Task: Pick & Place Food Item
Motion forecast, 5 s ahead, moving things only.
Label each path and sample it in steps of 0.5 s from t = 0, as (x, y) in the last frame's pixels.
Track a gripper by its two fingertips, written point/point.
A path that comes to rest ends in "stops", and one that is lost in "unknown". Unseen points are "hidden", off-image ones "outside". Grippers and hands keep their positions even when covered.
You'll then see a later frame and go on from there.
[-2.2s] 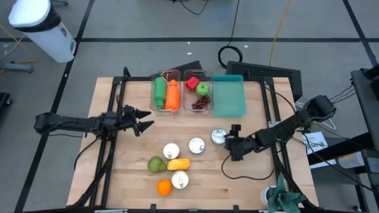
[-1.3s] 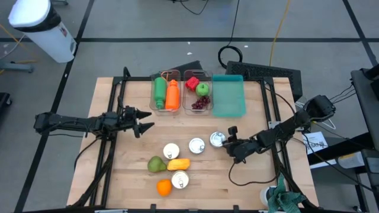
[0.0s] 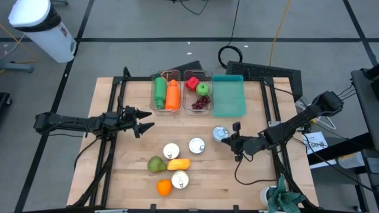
robot's right gripper: (221, 140)/(221, 140) (221, 130)/(221, 130) (220, 131)/(220, 129) (218, 148)/(217, 137) (218, 144)/(217, 141) (218, 143)/(218, 143) (217, 138)/(217, 138) (219, 130)/(219, 130) (219, 129)/(220, 127) (220, 138)/(221, 127) (220, 139)/(221, 129)

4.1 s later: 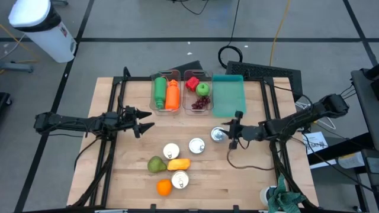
green pear: (156, 165) (156, 165) (156, 165) (156, 165) (157, 167) (157, 168) (157, 168) (159, 163) (171, 142) (184, 118) (191, 103)
yellow papaya: (179, 164) (179, 164) (179, 164) (179, 164) (179, 164) (179, 164) (179, 164) (181, 164) (188, 162) (193, 161) (193, 161)
robot's left gripper: (152, 114)/(155, 123) (152, 114)/(155, 123) (152, 112)/(154, 121) (155, 120)/(151, 131) (154, 150)/(159, 159) (152, 161)/(161, 168) (152, 162)/(160, 171) (157, 161)/(163, 169) (173, 148)/(175, 158) (184, 113)/(187, 123) (192, 90)/(199, 100)
robot's right gripper: (220, 128)/(221, 124) (221, 139)/(222, 128) (220, 139)/(221, 129) (218, 138)/(219, 128) stops

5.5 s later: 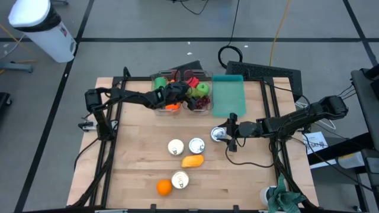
robot's left gripper: (191, 88)/(199, 97) (194, 92)/(201, 101) (191, 89)/(200, 97) (189, 88)/(197, 99) (181, 110)/(187, 120) (195, 123)/(200, 133) (209, 128)/(213, 141) (211, 130)/(215, 142) stops
robot's right gripper: (216, 137)/(217, 127) (216, 137)/(217, 127) (216, 137)/(217, 127) (217, 137)/(218, 127) (221, 138)/(222, 127) (226, 139)/(227, 129) (229, 140)/(230, 130) (223, 142)/(224, 133) (218, 142)/(219, 132) stops

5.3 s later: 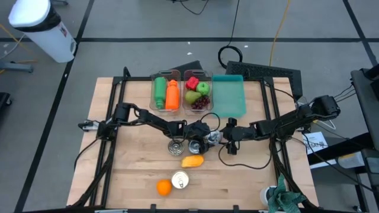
silver can with blue label: (213, 137) (213, 137) (213, 135) (214, 134) (217, 123) (219, 111) (222, 99) (224, 88) stops
robot's left gripper: (212, 130)/(215, 143) (212, 129)/(215, 142) (212, 128)/(215, 141) (212, 128)/(215, 140) (215, 118)/(218, 131) (219, 93)/(224, 105) (220, 100)/(222, 104) (217, 100)/(217, 102) (195, 119)/(195, 119) (181, 131)/(184, 137) (179, 130)/(184, 141)
robot's right gripper: (217, 144)/(217, 133) (216, 143)/(216, 133) (216, 143)/(216, 133) (216, 142)/(217, 131) (220, 131)/(222, 120) (226, 111)/(232, 101) (226, 113)/(232, 104) (226, 113)/(232, 104) (221, 126)/(223, 115) (210, 142)/(210, 131) (207, 148)/(206, 137)

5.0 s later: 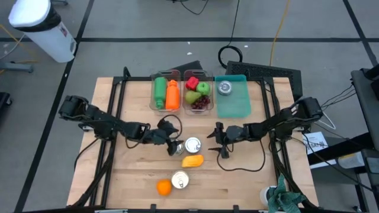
silver can with red label: (192, 146) (194, 146) (194, 149) (195, 144) (196, 139) (197, 135) (200, 133) (203, 134) (203, 134) (205, 135) (209, 136)
robot's left gripper: (179, 130)/(184, 141) (188, 136)/(191, 147) (186, 141)/(188, 152) (188, 134)/(191, 145) (193, 121)/(197, 134) (185, 126)/(188, 138) (194, 128)/(195, 140) (199, 129)/(200, 141) (200, 129)/(201, 141) (201, 132)/(201, 144) (215, 130)/(215, 142)
robot's right gripper: (207, 148)/(206, 137) (206, 147)/(205, 137) (207, 149)/(207, 137) (207, 149)/(206, 137) (208, 147)/(207, 135) (207, 143)/(207, 131) (205, 139)/(206, 128) stops

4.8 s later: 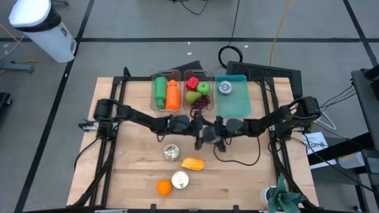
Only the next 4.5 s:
silver can with red label: (210, 135) (209, 139) (210, 138) (213, 134) (215, 130) (219, 120) (223, 112) (229, 101) (229, 92) (229, 85)
robot's left gripper: (212, 129)/(212, 141) (215, 130)/(215, 141) (215, 129)/(215, 138) (216, 128)/(216, 135) (217, 120)/(218, 124) (224, 105)/(225, 106) (225, 100)/(225, 101) (222, 92)/(223, 93) (201, 90)/(201, 90) (187, 101)/(188, 103)
robot's right gripper: (205, 141)/(204, 130) (204, 141)/(204, 130) (204, 140)/(203, 130) (203, 139)/(203, 130) (204, 135)/(204, 125) (209, 118)/(212, 109) (215, 113)/(216, 109) (224, 101)/(226, 98) (227, 94)/(230, 91) (223, 84)/(226, 82)

